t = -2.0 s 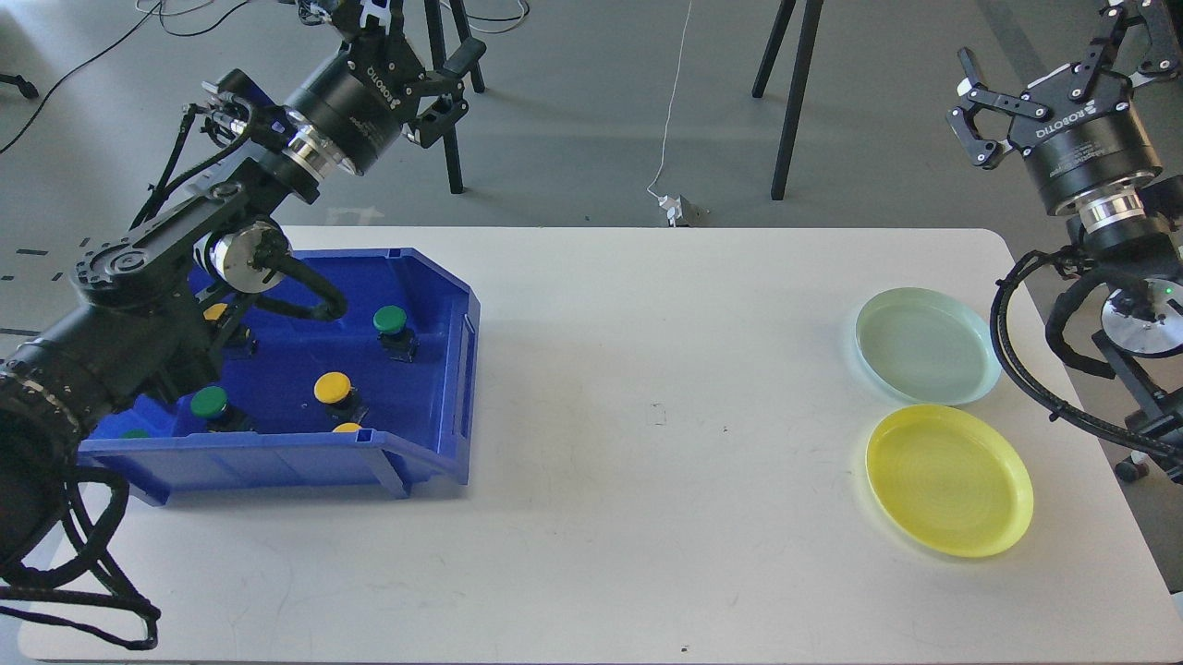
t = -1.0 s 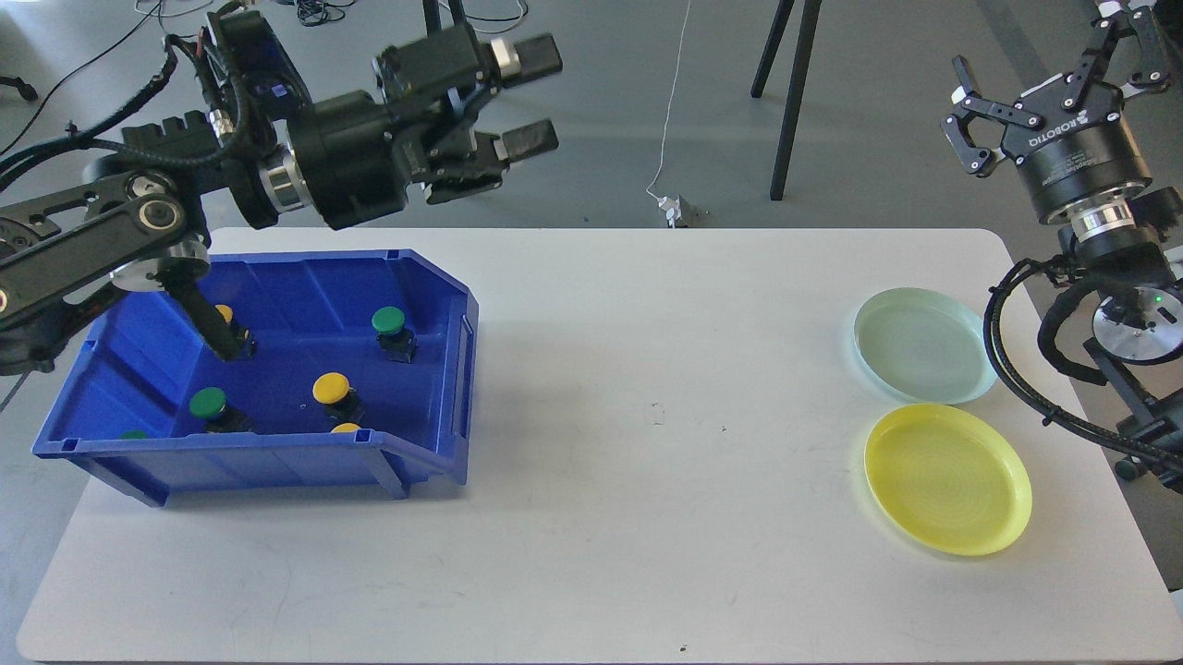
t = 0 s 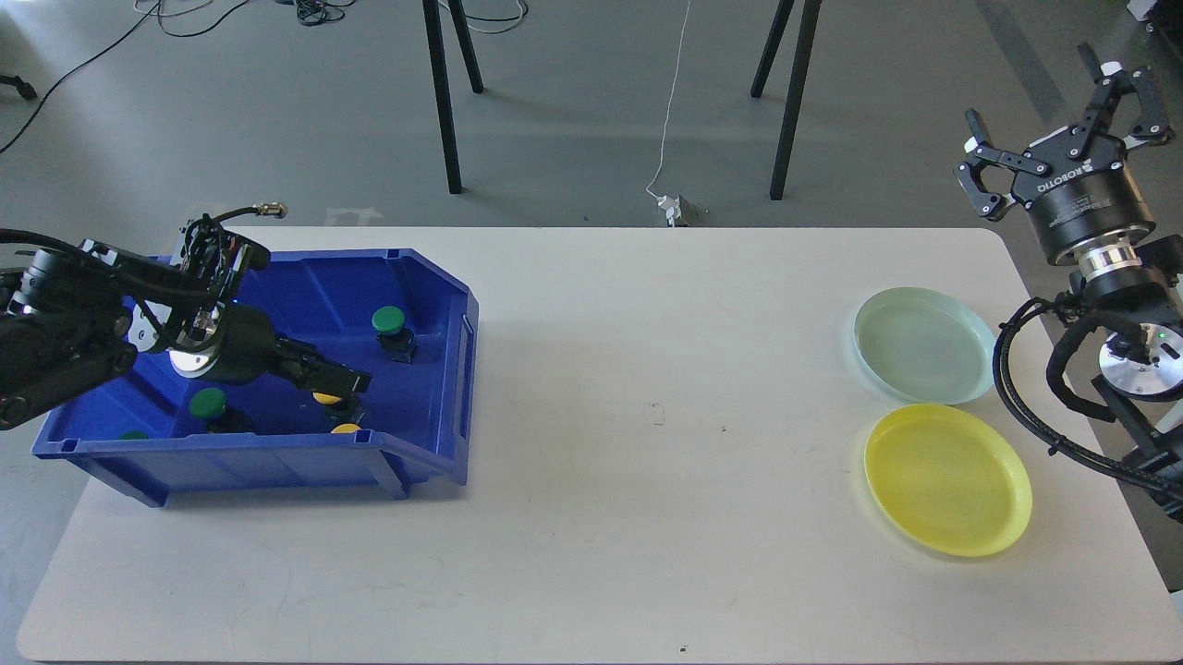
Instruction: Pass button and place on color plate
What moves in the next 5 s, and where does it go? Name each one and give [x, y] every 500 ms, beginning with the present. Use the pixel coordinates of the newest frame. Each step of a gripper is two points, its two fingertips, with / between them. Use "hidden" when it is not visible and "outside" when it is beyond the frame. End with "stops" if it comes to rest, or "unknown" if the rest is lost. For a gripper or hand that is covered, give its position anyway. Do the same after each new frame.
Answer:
yellow push button: [338, 397] [338, 397] [340, 397] [342, 397] [340, 395] [340, 293] [579, 202] [675, 199] [688, 202] stops
robot's left gripper: [354, 380]/[300, 355] [353, 389]/[298, 366] [349, 399]/[296, 378] [346, 399]/[311, 385] [334, 395]/[330, 394] [332, 290]/[328, 289] [563, 173]/[562, 177] [666, 197]/[665, 202] [670, 199]/[669, 204] [669, 200]/[668, 205] [665, 176]/[655, 231]
robot's right gripper: [1081, 43]/[976, 104] [1081, 47]/[976, 107] [1079, 57]/[976, 116] [1079, 70]/[977, 127] [1079, 73]/[977, 131] [1085, 90]/[985, 146] [1052, 89]/[958, 161] [817, 142]/[757, 232] [745, 148]/[695, 241] [695, 188]/[694, 190] [701, 195]/[701, 195]

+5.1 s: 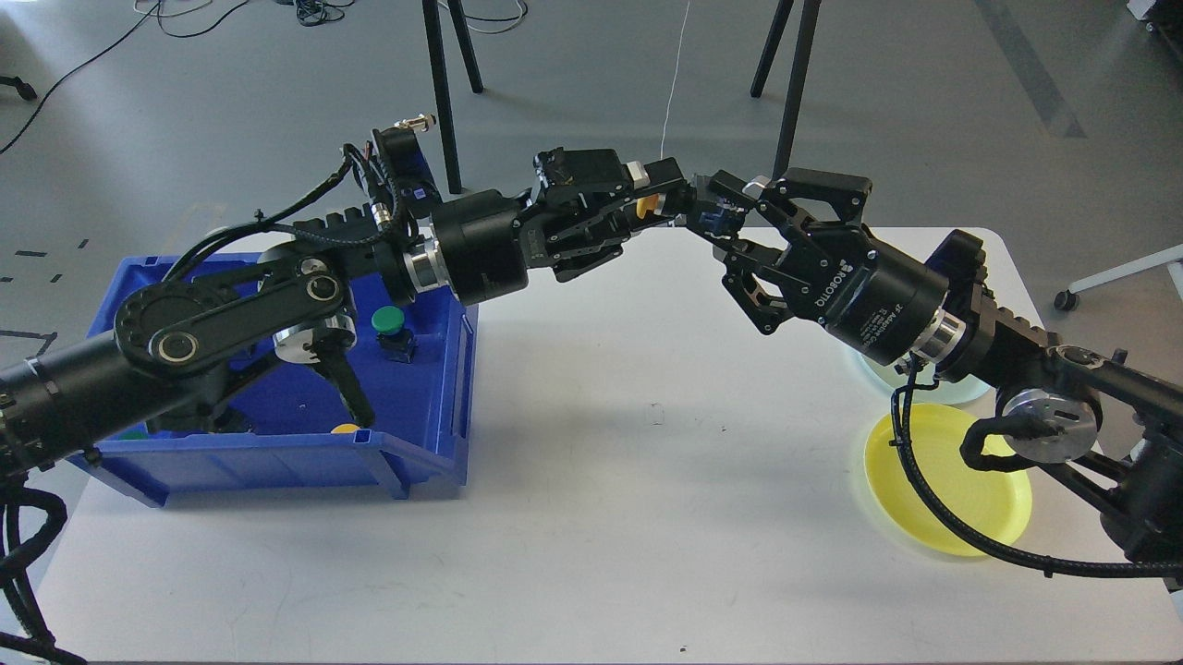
yellow push button: [691, 209] [868, 225] [931, 451] [932, 487] [972, 508] stops
green push button: [220, 412] [220, 412] [220, 412] [220, 412] [220, 412] [220, 412] [220, 412] [220, 412] [224, 412] [224, 412] [290, 255]
robot's left gripper: [663, 175]/[653, 232] [665, 180]/[654, 239] [668, 179]/[657, 238] [460, 131]/[440, 178] [294, 338]/[240, 328] [248, 378]/[189, 370] [240, 396]/[179, 388] [236, 409]/[182, 402] [222, 413]/[184, 408] [210, 412]/[206, 412] [242, 284]/[238, 284]
robot's right gripper: [704, 196]/[704, 196] [876, 228]/[875, 228] [942, 451]/[932, 454] [979, 469]/[895, 490] [1056, 191]/[946, 231] [1045, 109]/[936, 168] [1048, 116]/[938, 174] [1047, 126]/[938, 183] [1047, 132]/[939, 189] stops

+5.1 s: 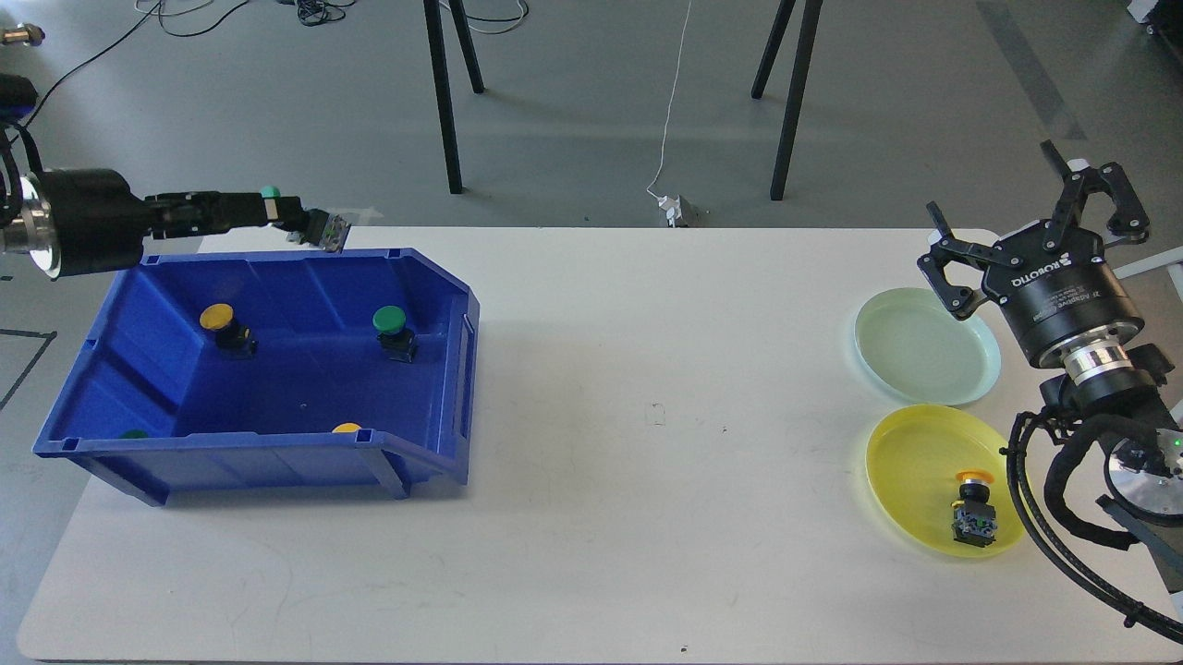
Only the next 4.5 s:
green push button: [305, 220] [584, 154] [619, 185] [612, 181] [612, 182] [614, 185] [834, 194] [946, 274] [948, 344] [954, 357]
robot's left gripper: [281, 208]/[278, 209] [575, 154]/[574, 158] [588, 185]/[588, 190] [586, 183]/[586, 187] [587, 183]/[587, 188] [580, 159]/[580, 214] [567, 145]/[571, 211] [567, 146]/[571, 211] [568, 146]/[572, 212] [353, 30]/[391, 111]
robot's right gripper: [1043, 142]/[937, 199] [904, 148]/[839, 225] [701, 137]/[669, 220] [671, 130]/[638, 211] [630, 134]/[619, 166] [624, 166]/[624, 167] [744, 134]/[743, 135] [983, 303]/[982, 304] [965, 329]/[894, 359] [940, 117]/[865, 190]

